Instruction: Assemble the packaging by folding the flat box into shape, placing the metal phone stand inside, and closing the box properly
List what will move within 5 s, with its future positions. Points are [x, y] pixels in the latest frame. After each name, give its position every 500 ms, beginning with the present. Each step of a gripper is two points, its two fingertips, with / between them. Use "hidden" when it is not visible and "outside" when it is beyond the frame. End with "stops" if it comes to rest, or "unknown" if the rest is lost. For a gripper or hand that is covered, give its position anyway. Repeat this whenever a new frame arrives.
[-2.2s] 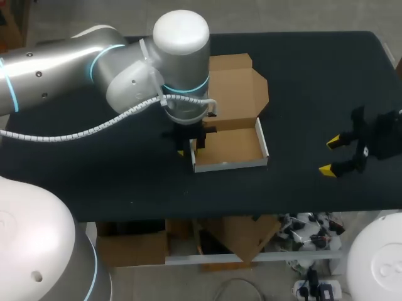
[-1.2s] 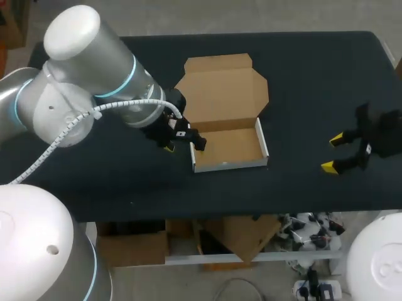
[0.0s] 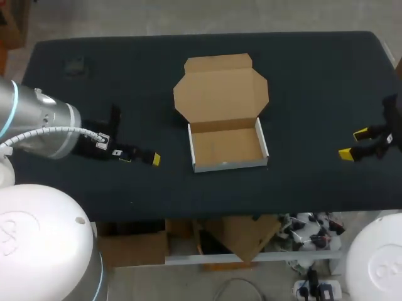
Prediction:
left gripper: [130, 162]/[158, 162] [124, 159]/[155, 155] [117, 156]/[151, 148] [116, 154]/[150, 145] [114, 153]/[149, 142] [115, 152]/[149, 141] [113, 150]/[148, 138] [108, 146]/[143, 134] [100, 139]/[133, 128] [96, 133]/[128, 122] [97, 130]/[128, 119]
right gripper: [353, 134]/[339, 152] [368, 134]/[348, 142] [383, 133]/[358, 131] [384, 132]/[357, 129] [384, 131]/[357, 127] [384, 130]/[355, 126] stops

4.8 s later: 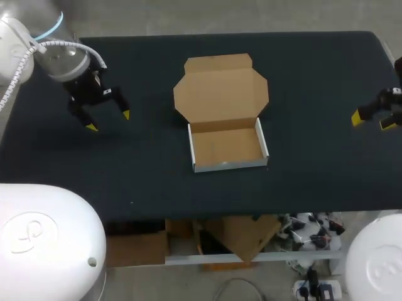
left gripper: [97, 130]/[128, 120] [97, 129]/[128, 119] [81, 123]/[111, 114] [71, 117]/[102, 110] [64, 110]/[94, 107] [60, 105]/[90, 103] [60, 100]/[89, 98] [60, 97]/[89, 95] [60, 97]/[89, 95] [62, 95]/[90, 93] [61, 92]/[89, 90]

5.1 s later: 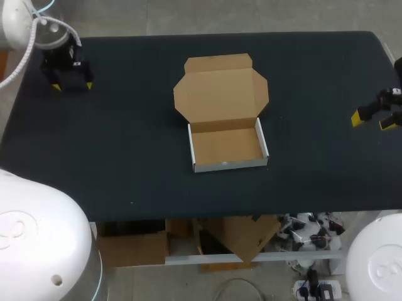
left gripper: [61, 91]/[89, 89] [63, 87]/[91, 85] [63, 84]/[92, 82] [63, 82]/[92, 79] [63, 79]/[92, 77] [64, 77]/[92, 75] [64, 76]/[91, 73] [65, 74]/[90, 72] [66, 73]/[90, 71] [67, 73]/[88, 70] [66, 73]/[86, 71]

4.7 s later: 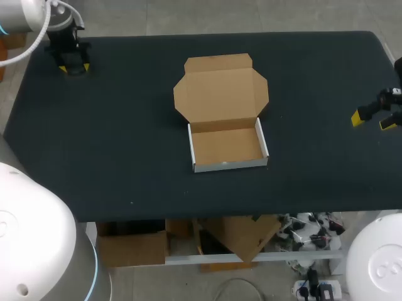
dark metal phone stand: [76, 67] [74, 70] [72, 73] [73, 80] [77, 87] [84, 91] [90, 95] [97, 98] [99, 99] [106, 98] [135, 109]
left gripper: [67, 73]/[87, 70] [64, 73]/[85, 72] [62, 75]/[84, 75] [63, 80]/[86, 82] [67, 86]/[90, 89] [73, 89]/[97, 94] [79, 92]/[103, 99] [85, 95]/[110, 102] [88, 95]/[112, 103] [94, 92]/[119, 101] [123, 104]/[148, 113]
right gripper: [382, 129]/[353, 125] [382, 129]/[353, 125] [382, 129]/[353, 125] [378, 126]/[355, 132] [371, 123]/[358, 142] [369, 124]/[360, 147] [366, 125]/[361, 152] [362, 126]/[361, 156] [357, 126]/[357, 156] stops

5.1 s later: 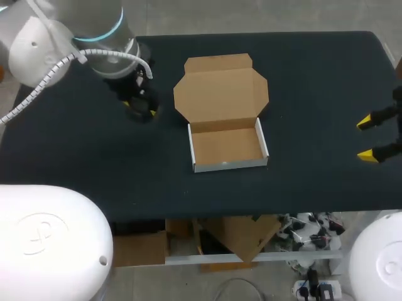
dark metal phone stand: [141, 112] [162, 117] [181, 122] [197, 124] [212, 130] [221, 136] [224, 142] [223, 145] stops
left gripper: [129, 106]/[154, 116] [151, 111]/[174, 123] [170, 114]/[192, 128] [186, 116]/[207, 130] [202, 120]/[222, 137] [211, 127]/[230, 144] [214, 133]/[233, 149] [215, 134]/[236, 150] [213, 134]/[240, 149] [213, 136]/[243, 146] [214, 139]/[246, 143]

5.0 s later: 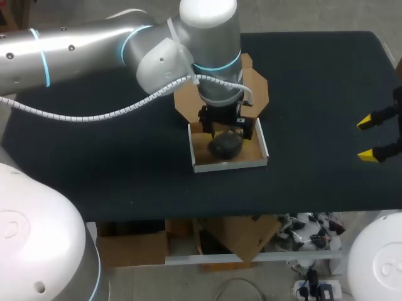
cardboard box: [223, 113] [223, 113] [223, 113] [223, 113] [223, 113] [223, 113] [223, 113] [223, 113] [225, 117] [226, 121] [227, 125]
dark metal phone stand: [225, 145] [226, 145] [226, 145] [226, 145] [226, 145] [226, 145] [226, 145] [226, 145] [227, 149] [228, 154] [229, 158]
left gripper: [214, 139]/[246, 143] [214, 140]/[247, 143] [214, 140]/[247, 143] [214, 141]/[247, 143] [214, 142]/[247, 144] [215, 148]/[249, 147] [215, 156]/[250, 153] [215, 162]/[252, 159] [215, 168]/[254, 166] [216, 173]/[255, 171] [217, 177]/[257, 175]

